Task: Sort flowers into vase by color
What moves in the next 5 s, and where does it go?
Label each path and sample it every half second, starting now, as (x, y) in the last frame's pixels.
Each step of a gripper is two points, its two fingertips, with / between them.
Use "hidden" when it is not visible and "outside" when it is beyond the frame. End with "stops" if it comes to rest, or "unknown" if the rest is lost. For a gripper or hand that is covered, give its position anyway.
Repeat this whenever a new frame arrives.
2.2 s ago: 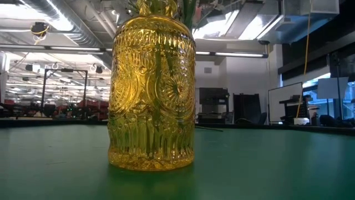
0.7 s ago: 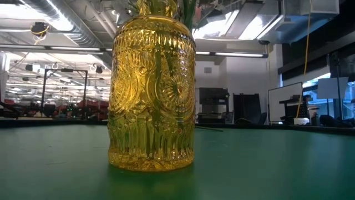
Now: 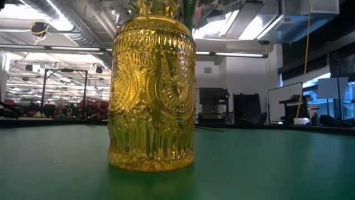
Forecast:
yellow embossed glass vase: (152, 86) (152, 86) (152, 86) (153, 86) (160, 88) (164, 89) stops
robot's right gripper: outside outside outside outside outside outside outside outside outside/(213, 14) (239, 4)/(234, 19) (231, 48)/(236, 57)

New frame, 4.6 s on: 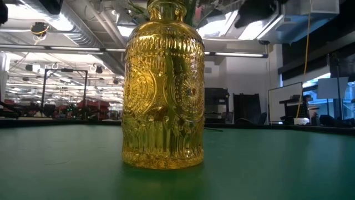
flower with thin green stem: (202, 128) (202, 128) (202, 128) (202, 128) (202, 128) (202, 128) (202, 128) (202, 128) (207, 119) (213, 77) (217, 47)
robot's left gripper: outside outside outside (91, 12)/(90, 2) (95, 28)/(93, 17) (96, 27)/(94, 14) (96, 25)/(94, 13) (96, 25)/(94, 12) (96, 23)/(94, 9) (96, 19)/(92, 4) outside
robot's right gripper: (239, 15)/(237, 28) (228, 57)/(235, 65) (207, 77)/(214, 85) (194, 85)/(200, 93) (185, 99)/(192, 105) (187, 116)/(196, 119) (189, 127)/(197, 127) (196, 131)/(200, 130) (217, 127)/(217, 127) (223, 81)/(224, 81) (227, 30)/(227, 31)

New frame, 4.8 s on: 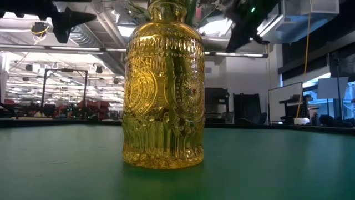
robot's left gripper: (96, 16)/outside outside outside outside outside outside outside outside outside outside outside
robot's right gripper: (228, 53)/(228, 53) outside outside outside outside outside outside outside outside outside outside

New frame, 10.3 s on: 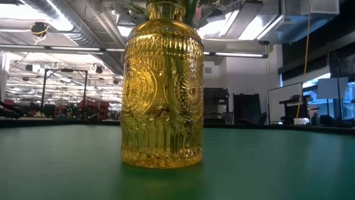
flower with thin green stem: (165, 4) (163, 14) (160, 33) (160, 53) (160, 57) (160, 61) (160, 64) stops
robot's left gripper: outside outside outside outside outside outside outside outside outside outside (90, 6)/(90, 6)
robot's right gripper: outside outside outside outside outside outside outside outside outside/(241, 1) (262, 7)/(260, 11) (283, 25)/(283, 25)

